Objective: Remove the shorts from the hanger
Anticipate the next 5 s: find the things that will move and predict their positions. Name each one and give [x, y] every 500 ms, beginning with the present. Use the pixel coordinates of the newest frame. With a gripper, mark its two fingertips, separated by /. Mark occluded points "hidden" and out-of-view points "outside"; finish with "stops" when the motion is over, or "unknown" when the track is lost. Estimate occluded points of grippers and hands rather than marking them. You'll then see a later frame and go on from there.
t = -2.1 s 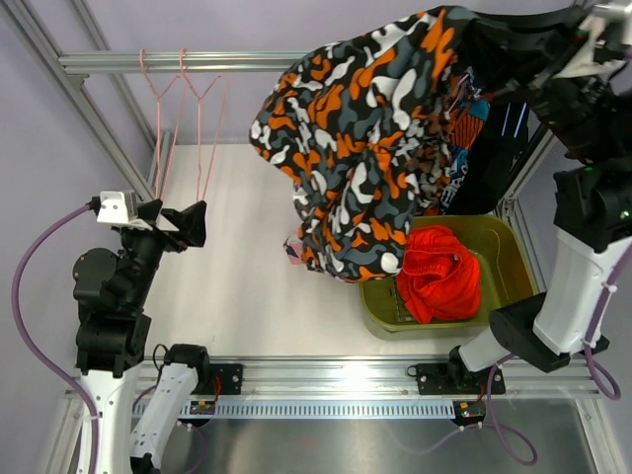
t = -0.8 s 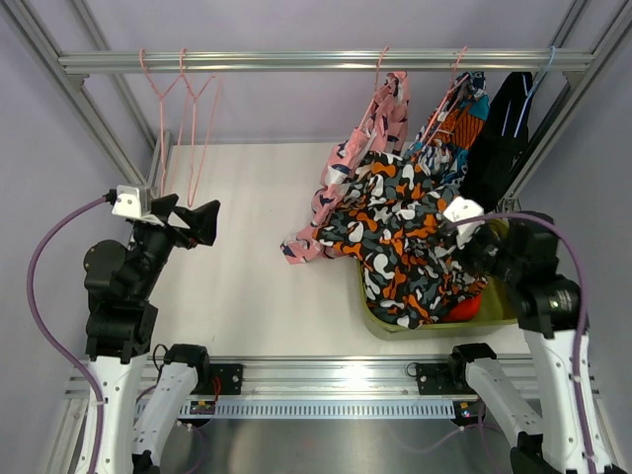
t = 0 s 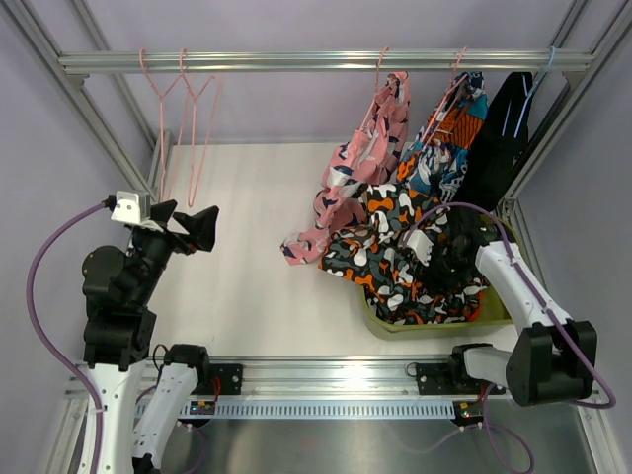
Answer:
orange camouflage shorts: [407, 259] [405, 257] [404, 257] [403, 258] [410, 268] [420, 278] [422, 270] [422, 253] stops
olive green plastic bin: [446, 276] [446, 276] [446, 276] [446, 276] [446, 276] [446, 276] [447, 268] [447, 256] stops
robot's left gripper: [176, 200]/[216, 205] [179, 198]/[218, 203] [177, 202]/[216, 207] [179, 204]/[217, 208] [179, 204]/[218, 208] [192, 198]/[229, 207] [219, 186]/[248, 196] [264, 169]/[291, 177] [291, 146]/[319, 158] [281, 156]/[310, 168] [258, 178]/[289, 187]
robot's right gripper: [428, 293]/[432, 280] [422, 250]/[432, 211] [375, 238]/[379, 200] [377, 212]/[377, 211] [419, 237]/[419, 237] [437, 318]/[437, 318] [435, 317]/[436, 316] [427, 266]/[436, 250] [417, 254]/[427, 233] [364, 150]/[394, 138] [355, 111]/[372, 115]

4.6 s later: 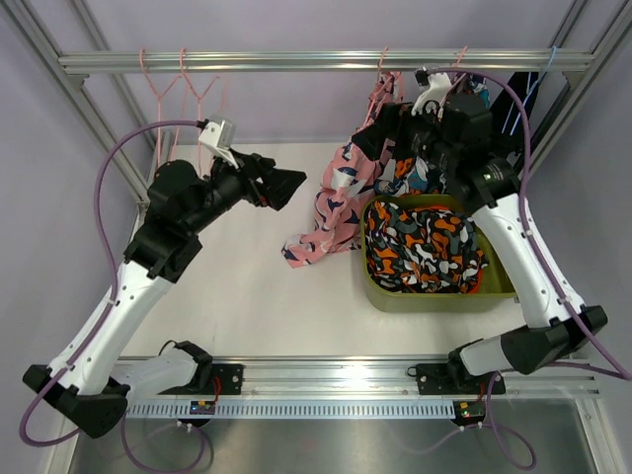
pink shark-print shorts: [349, 184] [349, 184] [346, 182] [340, 174] [322, 185] [324, 224] [320, 231] [318, 231] [316, 232] [317, 236] [316, 244]
pink wire hanger: [375, 123] [375, 123] [369, 121] [346, 105] [311, 135] [308, 187] [310, 200] [309, 202] [306, 205] [307, 200] [309, 184]
robot's left gripper: [275, 161]/[305, 173] [258, 179]/[289, 187] [260, 183]/[291, 191] [263, 186]/[293, 196] [259, 187]/[289, 196] [240, 181]/[272, 180] [248, 170]/[272, 167] [247, 163]/[258, 160] [245, 147]/[245, 147] [240, 154]/[240, 154] [248, 175]/[248, 175]
robot's right gripper: [355, 137]/[385, 131] [354, 111]/[368, 115] [359, 109]/[359, 109] [337, 95]/[337, 95] [310, 135]/[310, 135] [319, 196]/[319, 196] [324, 211]/[324, 211] [324, 212]/[324, 212] [326, 221]/[326, 221] [338, 233]/[338, 233] [331, 210]/[331, 210]

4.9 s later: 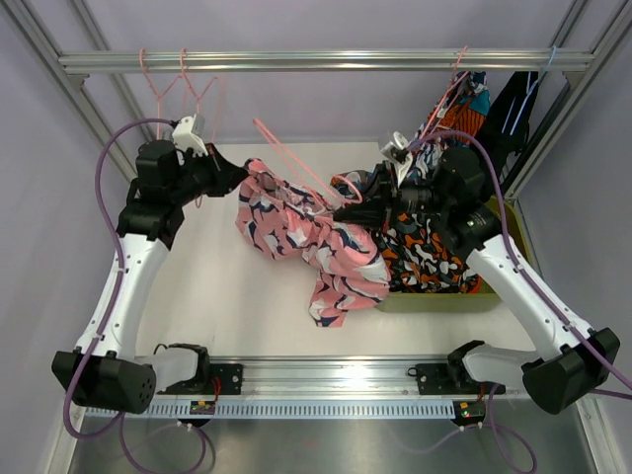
pink shark-print shorts: [317, 241] [310, 263] [302, 281] [298, 286] stops
pink wire hanger: [310, 188] [303, 159] [310, 170] [299, 169] [269, 141] [249, 125] [245, 117] [245, 119] stops
robot's left gripper: [246, 171]/[247, 171] [253, 203]/[256, 203] [231, 188]/[259, 196] [197, 198]/[233, 210] [185, 212]/[223, 221] [181, 218]/[219, 227] [180, 221]/[218, 229] [179, 224]/[217, 233] [180, 225]/[218, 233] [181, 225]/[219, 233] [210, 232]/[239, 232]
robot's right gripper: [333, 215]/[333, 215] [295, 158]/[295, 158] [311, 192]/[311, 192] [287, 162]/[287, 162] [256, 115]/[256, 115] [241, 111]/[241, 111] [232, 106]/[232, 106] [233, 115]/[234, 115] [229, 116]/[235, 116] [221, 149]/[246, 138] [288, 207]/[298, 177]

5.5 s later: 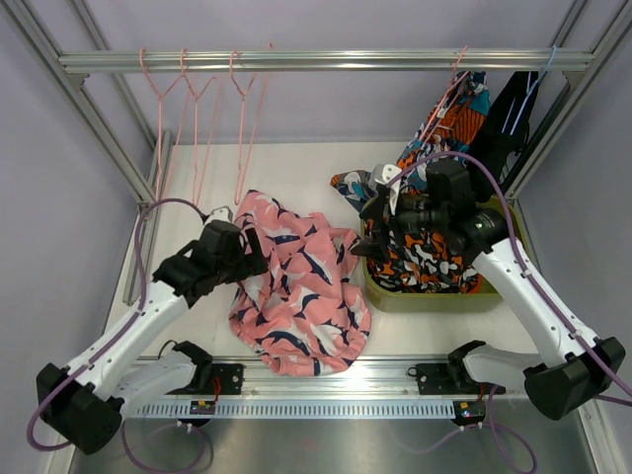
pink shark-print shorts: [298, 286] [304, 287] [304, 280] [294, 266] [314, 228] [406, 107] [441, 194] [456, 230] [464, 248] [468, 251] [468, 251]
robot's left gripper: [233, 272]/[266, 263] [274, 284]/[275, 283] [295, 233]/[295, 233] [316, 206]/[316, 207] [295, 174]/[304, 218] [285, 198]/[300, 239] [282, 208]/[300, 246] [284, 216]/[301, 254] [285, 217]/[303, 254] [289, 215]/[307, 251] [290, 213]/[308, 249]
robot's right gripper: [351, 250]/[359, 217] [362, 259]/[369, 225] [367, 267]/[363, 223] [319, 259]/[317, 219] [326, 198]/[326, 198] [436, 76]/[436, 76] [490, 171]/[490, 171] [492, 241]/[492, 241] [477, 288]/[479, 278] [477, 230]/[489, 191] [443, 200]/[462, 176]

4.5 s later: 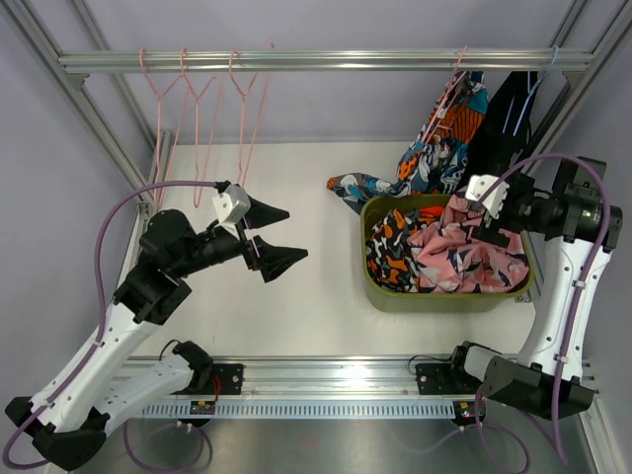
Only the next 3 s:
robot's left gripper: [290, 215]/[307, 250] [290, 214]/[308, 249] [288, 221]/[307, 253] [293, 221]/[312, 250] [285, 213]/[309, 236] [256, 198]/[289, 215] [241, 201]/[276, 214]
robot's right gripper: [476, 226]/[489, 187] [444, 203]/[462, 181] [467, 246]/[470, 243] [451, 263]/[451, 263] [445, 224]/[474, 204] [444, 173]/[481, 164] [463, 162]/[504, 162]

